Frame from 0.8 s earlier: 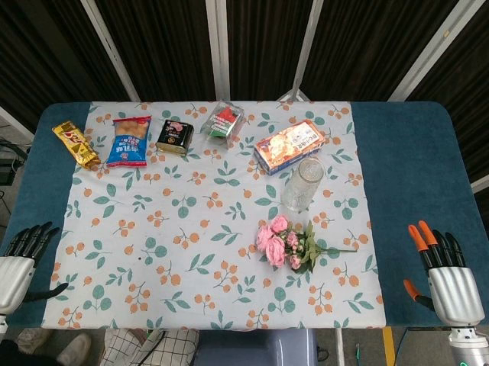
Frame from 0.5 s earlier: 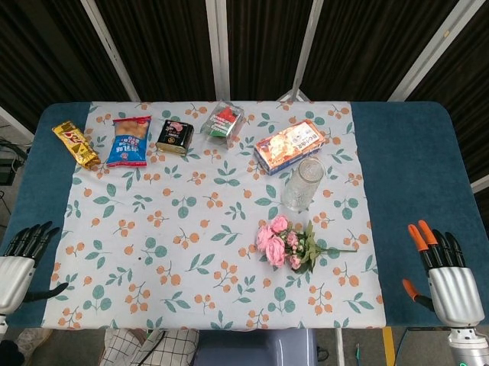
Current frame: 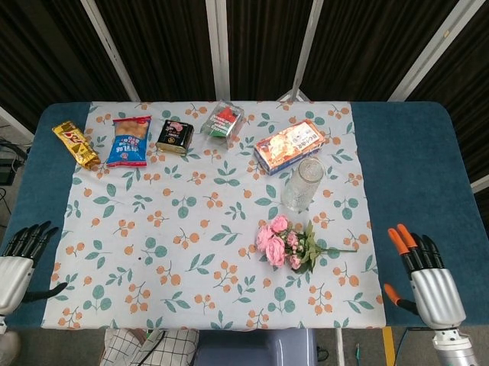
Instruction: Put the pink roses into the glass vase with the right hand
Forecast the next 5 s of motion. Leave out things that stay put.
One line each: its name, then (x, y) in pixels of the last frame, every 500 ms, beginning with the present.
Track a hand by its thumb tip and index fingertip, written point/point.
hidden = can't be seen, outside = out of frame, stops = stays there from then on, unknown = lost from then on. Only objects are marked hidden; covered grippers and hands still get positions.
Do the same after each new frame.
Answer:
pink rose bouquet: (290, 245) (290, 245) (290, 245) (290, 244) (285, 251) (299, 233) (328, 171) (348, 120) (331, 113) (322, 117) (322, 133)
right robot hand: (385, 284)/(390, 230) (336, 286)/(329, 234) (311, 272)/(304, 223) (292, 265)/(287, 215) (280, 261)/(285, 233) (300, 251)/(306, 214) (321, 194)/(336, 169) (335, 146)/(355, 132) (318, 134)/(337, 121) (309, 135)/(328, 123) (311, 146)/(330, 136)

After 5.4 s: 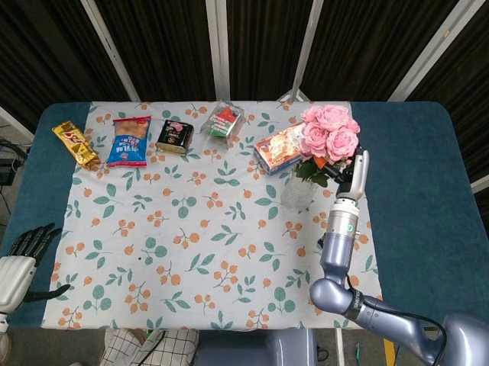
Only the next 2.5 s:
pink rose bouquet: (325, 147) (319, 153) (319, 151) (323, 152) (336, 163) (348, 171)
right robot hand: (315, 157)/(333, 149) (309, 163)/(328, 154) (303, 161)/(330, 145) (302, 173)/(336, 146) (324, 206)/(359, 167) (348, 226)/(381, 178)

